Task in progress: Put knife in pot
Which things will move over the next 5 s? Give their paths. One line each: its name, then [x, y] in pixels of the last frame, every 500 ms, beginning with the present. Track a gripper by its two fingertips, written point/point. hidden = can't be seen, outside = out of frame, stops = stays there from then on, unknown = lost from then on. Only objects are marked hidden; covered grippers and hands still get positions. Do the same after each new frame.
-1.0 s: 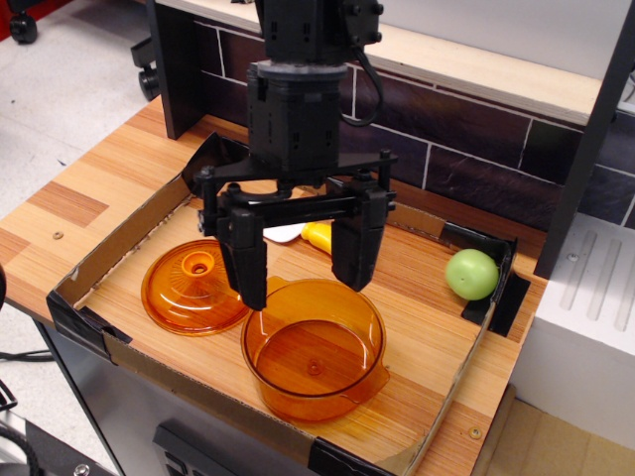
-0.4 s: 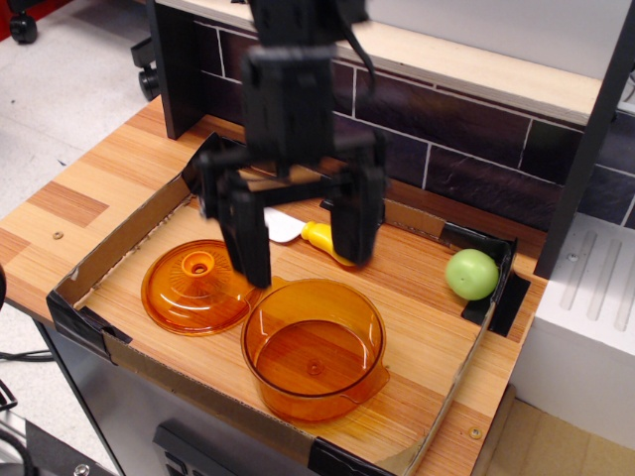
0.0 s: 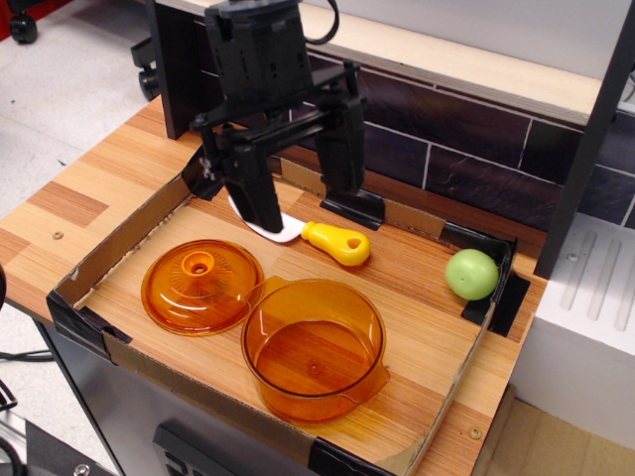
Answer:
toy knife with yellow handle: [301, 230] [301, 230] [301, 230] [301, 230] [301, 230] [297, 203] [293, 177] [297, 231] [302, 286] [294, 311] [301, 323]
black gripper: [269, 230]/[342, 194] [281, 208]/[341, 165] [307, 250]/[355, 210] [318, 269]/[363, 231] [328, 280]/[365, 250] [327, 250]/[362, 222] [326, 221]/[358, 193] [326, 288]/[364, 258] [325, 355]/[370, 323] [309, 389]/[369, 350] [278, 362]/[353, 309]

